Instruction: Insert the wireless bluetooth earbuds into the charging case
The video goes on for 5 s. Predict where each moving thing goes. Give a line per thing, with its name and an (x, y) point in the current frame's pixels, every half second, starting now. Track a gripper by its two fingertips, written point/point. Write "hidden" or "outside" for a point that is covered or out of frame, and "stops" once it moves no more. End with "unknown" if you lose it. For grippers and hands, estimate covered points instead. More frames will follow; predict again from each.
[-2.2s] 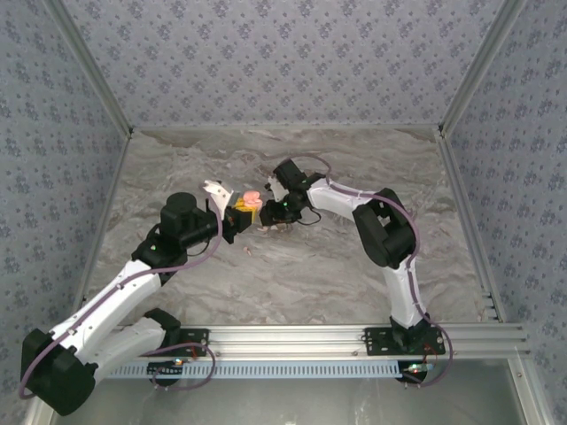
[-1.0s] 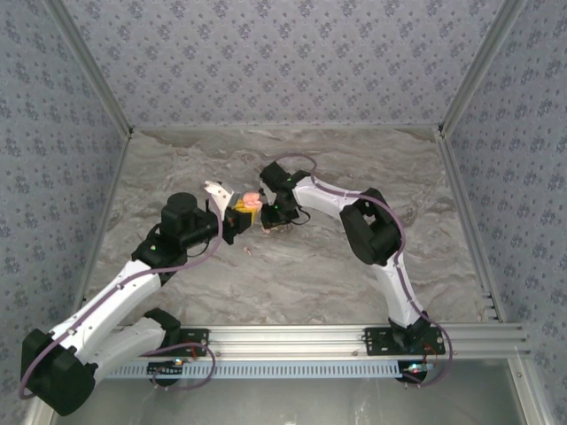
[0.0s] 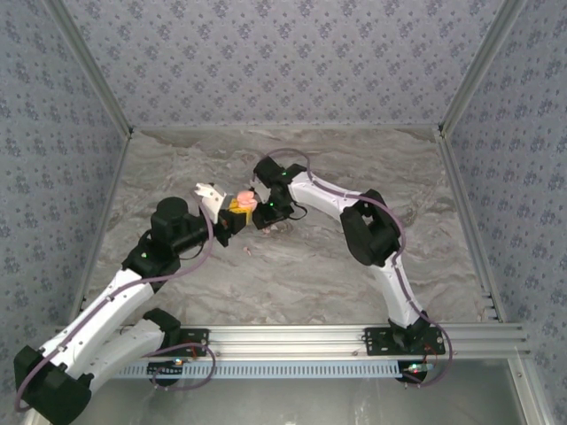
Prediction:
pink charging case: (246, 200) (245, 200) (244, 201) (250, 203) (260, 205) stops
pink earbud: (266, 230) hidden hidden hidden hidden hidden (306, 234) stops
robot's left gripper: (246, 206)/(249, 209) (243, 205)/(247, 208) (243, 206)/(247, 209) (248, 209)/(251, 212) (259, 210)/(262, 213) stops
robot's right gripper: (260, 226)/(270, 222) (262, 230)/(272, 226) (268, 230)/(273, 227) (295, 232)/(301, 230) (303, 234)/(313, 232) (305, 222)/(308, 221) (306, 224)/(308, 224) (298, 228)/(300, 227) (297, 230)/(299, 229) (303, 222)/(305, 222) (306, 225)/(307, 225)

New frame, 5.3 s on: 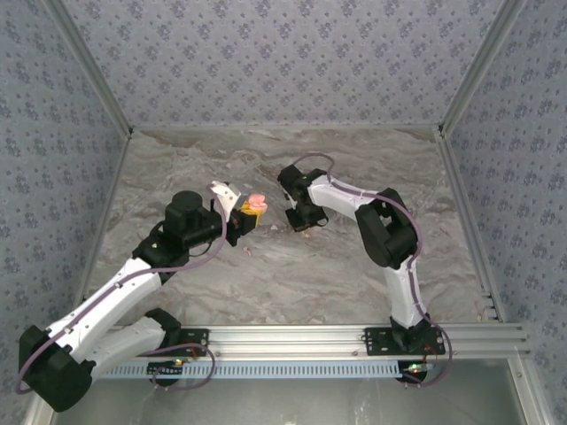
robot's right gripper: (303, 228)/(305, 227) (299, 233)/(301, 232) (302, 240)/(304, 239) (307, 241)/(310, 239) (306, 231)/(316, 228) (305, 238)/(315, 235) (306, 235)/(310, 234) (300, 236)/(309, 231) stops

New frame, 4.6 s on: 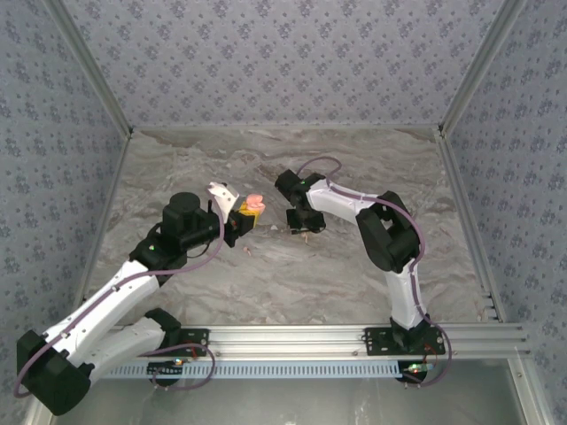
robot's right gripper: (300, 231)/(309, 230) (301, 232)/(310, 231) (302, 233)/(308, 232) (293, 236)/(300, 233) (292, 235)/(302, 232) (293, 235)/(302, 233) (293, 235)/(302, 234) (294, 237)/(301, 236) (294, 237)/(300, 235) (294, 233)/(299, 232) (298, 221)/(303, 220)

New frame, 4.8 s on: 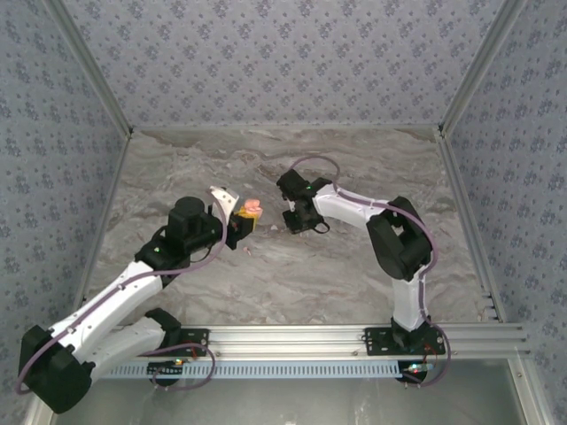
pink charging case: (252, 208) (255, 210) (261, 212) (268, 212) (271, 211) (273, 205) (273, 204) (272, 203) (258, 202) (234, 202) (213, 203)
robot's left gripper: (251, 213)/(255, 216) (255, 215)/(258, 217) (262, 217)/(265, 218) (269, 218)/(271, 220) (272, 215)/(275, 217) (274, 208)/(277, 210) (274, 207)/(277, 209) (274, 206)/(277, 208) (260, 209)/(264, 211) (222, 199)/(227, 200) (212, 207)/(217, 208)
robot's right gripper: (296, 228)/(301, 226) (296, 212)/(301, 210) (292, 202)/(298, 200) (286, 194)/(292, 192) (277, 193)/(282, 191) (275, 189)/(282, 187) (274, 189)/(280, 186) (273, 191)/(280, 188) (297, 198)/(308, 195) (273, 213)/(284, 209) (238, 205)/(248, 200)

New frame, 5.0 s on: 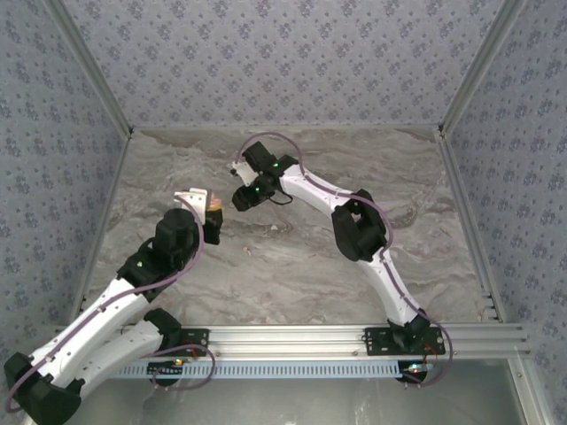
robot's right gripper: (238, 205)/(248, 200) (228, 202)/(237, 196) (223, 202)/(232, 197) (230, 208)/(238, 203) (234, 211)/(241, 206) (238, 209)/(243, 205) (239, 208)/(241, 206) (251, 211)/(252, 210) (295, 226)/(296, 225) (295, 231)/(305, 226) (289, 222)/(299, 216)

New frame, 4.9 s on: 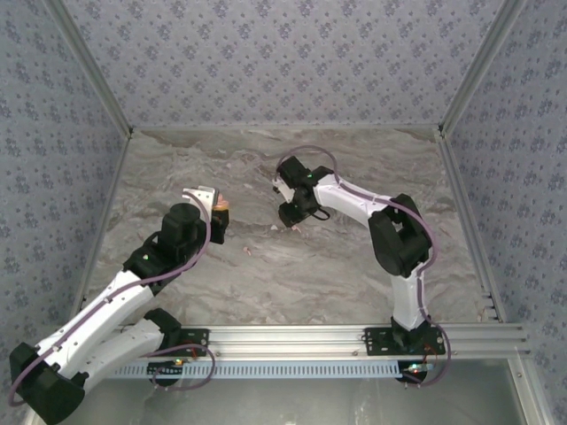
pink charging case: (220, 203) (220, 203) (220, 203) (220, 203) (223, 204) (239, 208) (257, 215) (270, 214) (275, 208) (276, 202) (275, 199)
robot's left gripper: (219, 208)/(224, 209) (219, 208)/(224, 209) (219, 208)/(224, 209) (219, 208)/(224, 209) (220, 208)/(225, 209) (240, 214)/(245, 215) (261, 221)/(265, 221) (270, 217)/(273, 219) (277, 209)/(280, 211) (277, 206)/(280, 207) (276, 203)/(279, 205)
robot's right gripper: (288, 220)/(299, 214) (290, 228)/(300, 221) (290, 231)/(299, 225) (291, 231)/(299, 225) (294, 229)/(299, 225) (300, 228)/(304, 226) (301, 218)/(306, 217) (292, 196)/(297, 195) (278, 191)/(283, 189) stops

